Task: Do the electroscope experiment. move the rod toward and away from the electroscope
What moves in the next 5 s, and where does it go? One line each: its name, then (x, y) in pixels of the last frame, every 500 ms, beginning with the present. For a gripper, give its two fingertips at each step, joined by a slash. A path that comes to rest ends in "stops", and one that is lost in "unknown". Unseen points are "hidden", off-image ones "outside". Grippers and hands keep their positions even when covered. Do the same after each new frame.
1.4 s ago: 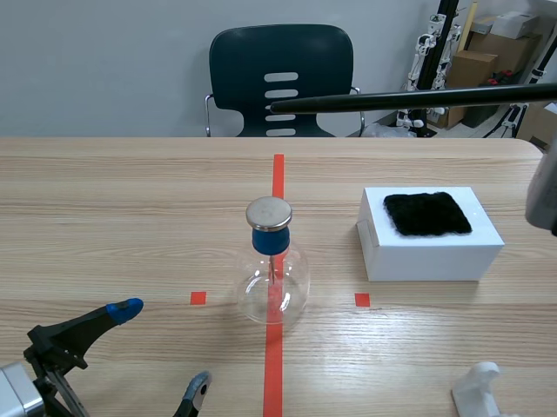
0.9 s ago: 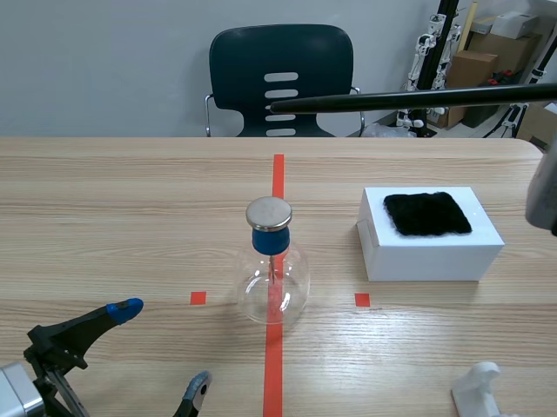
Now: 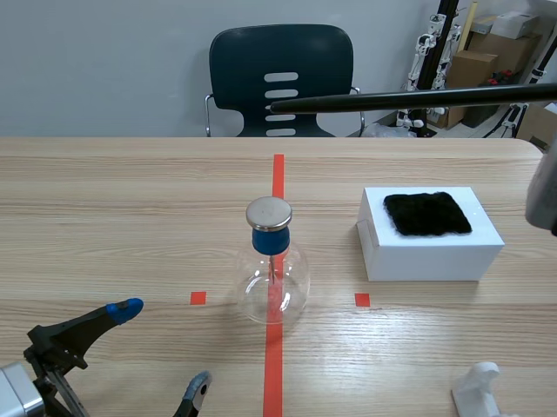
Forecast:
black rod: (428, 99) (431, 100) (426, 85) (403, 123) (394, 141) (393, 136) (428, 62) (442, 36) (451, 21) (449, 30) (449, 32)
robot's right gripper: outside outside outside (516, 95)/(518, 83) (504, 111)/(505, 100) (505, 112)/(506, 100) outside outside outside stops

